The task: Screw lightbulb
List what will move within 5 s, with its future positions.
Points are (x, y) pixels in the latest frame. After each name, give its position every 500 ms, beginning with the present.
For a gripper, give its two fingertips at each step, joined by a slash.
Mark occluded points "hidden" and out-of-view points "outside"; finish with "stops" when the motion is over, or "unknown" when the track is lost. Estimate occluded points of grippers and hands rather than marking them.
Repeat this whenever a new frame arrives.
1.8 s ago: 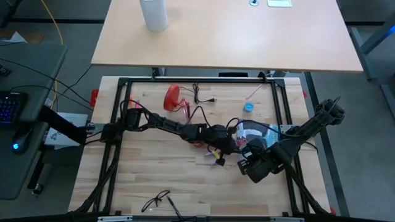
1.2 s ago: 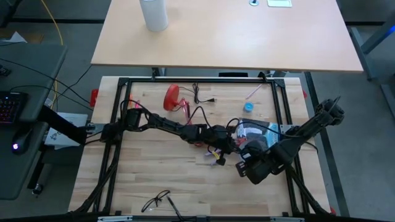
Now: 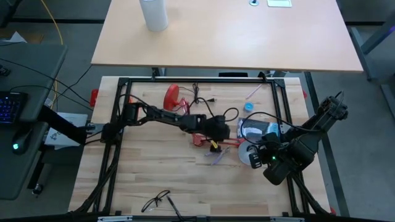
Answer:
red desk lamp: (212, 126) (211, 127) (206, 131) (199, 133) (190, 134) (186, 133) (186, 132) (188, 131) (190, 130) stops
robot's left gripper: (229, 137)/(229, 137) (226, 140)/(226, 140) (221, 144)/(221, 144) (209, 149)/(209, 149) (197, 150)/(197, 150) (197, 137)/(197, 137) (190, 141)/(190, 141) (194, 145)/(194, 145) (191, 147)/(191, 147) stops
robot's right gripper: (258, 154)/(258, 154) (258, 154)/(258, 154) (259, 153)/(259, 153) (259, 153)/(259, 153) (258, 154)/(258, 154) (219, 166)/(219, 166) (216, 167)/(216, 167) (218, 166)/(218, 166) (220, 165)/(220, 165) (227, 159)/(227, 159) (229, 153)/(229, 153)

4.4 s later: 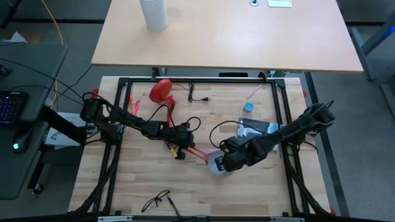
robot's right gripper: (226, 160)/(226, 160) (227, 156)/(227, 156) (222, 157)/(222, 157) (228, 167)/(228, 166) (225, 171)/(225, 171) (226, 170)/(226, 170) (225, 169)/(225, 169) (227, 172)/(227, 172) (225, 170)/(226, 170) (226, 166)/(226, 166) (228, 159)/(228, 159)

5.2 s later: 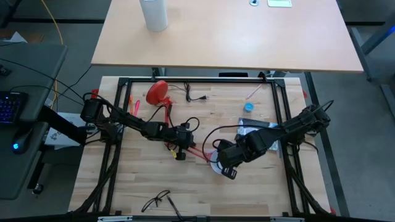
robot's left gripper: (194, 146)/(194, 146) (195, 145)/(195, 145) (196, 136)/(196, 136) (210, 155)/(210, 155) (223, 169)/(223, 169) (222, 164)/(222, 164) (224, 168)/(224, 168) (222, 154)/(222, 154) (218, 150)/(218, 150) (217, 152)/(217, 152) (217, 154)/(217, 154)
robot's right gripper: (227, 160)/(227, 160) (230, 155)/(230, 155) (236, 153)/(236, 153) (235, 160)/(235, 160) (228, 159)/(228, 159) (224, 151)/(224, 151) (227, 154)/(227, 154) (234, 164)/(234, 164) (231, 164)/(231, 164) (228, 166)/(228, 166) (225, 162)/(225, 162)

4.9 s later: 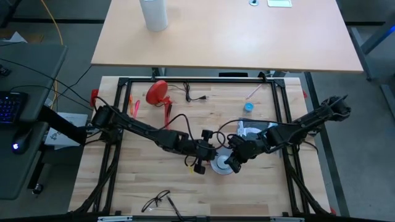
robot's left gripper: (218, 154)/(218, 154) (217, 153)/(217, 153) (217, 151)/(217, 151) (215, 168)/(215, 168) (224, 174)/(224, 174) (224, 167)/(224, 167) (226, 169)/(226, 169) (225, 172)/(225, 172) (225, 170)/(225, 170) (223, 166)/(223, 166) (222, 163)/(222, 163)
robot's right gripper: (225, 162)/(225, 162) (225, 163)/(225, 163) (227, 160)/(227, 160) (227, 152)/(227, 152) (227, 152)/(227, 152) (225, 155)/(225, 155) (223, 155)/(223, 155) (224, 155)/(224, 155) (224, 156)/(224, 156) (226, 158)/(226, 158) (228, 161)/(228, 161)

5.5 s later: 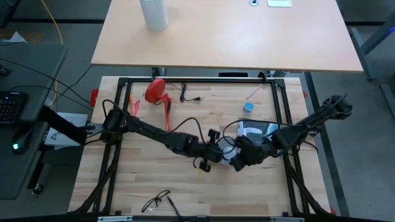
white lightbulb: (229, 153) (230, 153) (230, 152) (230, 152) (230, 152) (230, 150) (231, 147) (231, 143) stops
robot's left gripper: (222, 149)/(222, 149) (223, 149)/(223, 149) (230, 165)/(230, 165) (230, 160)/(230, 160) (230, 158)/(230, 158) (229, 154)/(229, 154) (226, 143)/(226, 143) (223, 127)/(223, 127) (227, 147)/(227, 147) (232, 150)/(232, 150) (230, 149)/(230, 149)
robot's right gripper: (230, 164)/(230, 164) (233, 150)/(233, 150) (233, 146)/(233, 146) (233, 146)/(233, 146) (233, 144)/(233, 144) (233, 149)/(233, 149) (234, 158)/(234, 158) (238, 156)/(238, 156) (239, 140)/(239, 140) (235, 134)/(235, 134) (233, 136)/(233, 136)

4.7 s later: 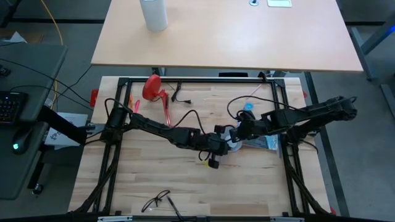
white lightbulb: (232, 141) (232, 141) (232, 138) (235, 131) (235, 131) (235, 131) (235, 131) (235, 131) (235, 131) (233, 130) (232, 130)
robot's left gripper: (231, 148)/(231, 148) (230, 147)/(230, 147) (228, 141)/(228, 141) (223, 128)/(223, 128) (218, 123)/(218, 123) (221, 101)/(221, 101) (214, 86)/(214, 86) (209, 100)/(209, 100) (196, 127)/(196, 127) (200, 131)/(200, 131) (200, 135)/(200, 135)
robot's right gripper: (234, 135)/(234, 135) (232, 137)/(232, 137) (233, 140)/(233, 140) (234, 137)/(234, 137) (240, 134)/(240, 134) (243, 126)/(243, 126) (241, 118)/(241, 118) (240, 129)/(240, 129) (244, 133)/(244, 133) (242, 134)/(242, 134) (236, 133)/(236, 133)

